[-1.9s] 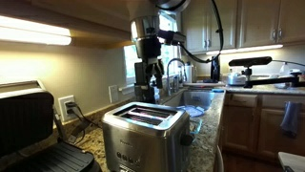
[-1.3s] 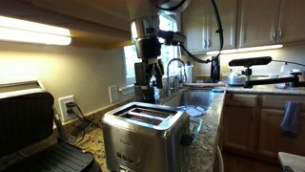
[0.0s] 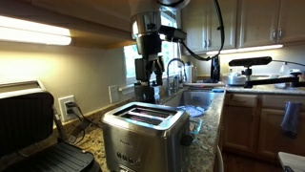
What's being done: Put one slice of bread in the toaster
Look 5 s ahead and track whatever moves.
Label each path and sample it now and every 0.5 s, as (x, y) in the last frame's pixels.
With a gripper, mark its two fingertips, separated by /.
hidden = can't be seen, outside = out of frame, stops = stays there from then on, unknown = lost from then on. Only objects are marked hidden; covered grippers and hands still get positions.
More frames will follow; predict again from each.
gripper: (159, 86)/(148, 93) (160, 82)/(148, 90) (162, 81)/(150, 89) (163, 81)/(151, 89) (168, 79)/(155, 86) (174, 80)/(160, 87) (182, 82)/(168, 89) (186, 85)/(173, 92) (188, 88)/(175, 96) (188, 89)/(175, 96) (185, 91)/(172, 98)

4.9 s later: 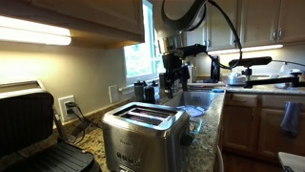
gripper: (185, 91)/(171, 98) (190, 91)/(177, 99) (198, 89)/(185, 97) (206, 90)/(192, 99) (210, 91)/(197, 100) (209, 92)/(196, 100) (208, 93)/(194, 100) (207, 96)/(193, 104) (207, 97)/(194, 105) (208, 100)/(195, 108) (208, 102)/(195, 111)

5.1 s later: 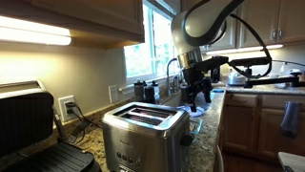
gripper: (208, 103)/(195, 111) (205, 104)/(192, 113) (202, 106)/(190, 115) (200, 107)/(188, 116) (199, 108)/(187, 117) (198, 110)/(187, 119) (198, 112)/(187, 120) (199, 116)/(188, 125) (199, 119)/(187, 129) stops

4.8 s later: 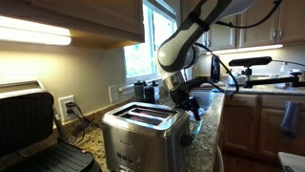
slice of bread: hidden hidden hidden hidden hidden hidden hidden (178, 111) (177, 101) (175, 93) (172, 90)
gripper: (198, 121)/(187, 130) (195, 119)/(183, 128) (191, 119)/(179, 127) (190, 120)/(178, 128) (188, 123)/(182, 128) (186, 125)/(185, 126) (184, 120)/(182, 122) (181, 107)/(179, 108) (182, 98)/(180, 98) (181, 88)/(179, 88) (177, 84)/(175, 84)

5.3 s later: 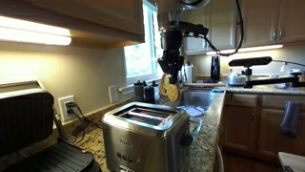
slice of bread: (169, 88) (166, 87) (162, 87) (162, 88) (164, 92) (164, 98) (161, 101) (159, 103) (157, 105) (153, 114) (150, 122)
gripper: (175, 83)/(173, 84) (171, 82)/(169, 83) (168, 81)/(166, 82) (168, 82)/(165, 83) (169, 86)/(167, 87) (169, 91)/(167, 93) (166, 95)/(164, 96) (164, 97)/(162, 98) (162, 99)/(160, 100) (157, 100)/(155, 101) (157, 98)/(149, 103)

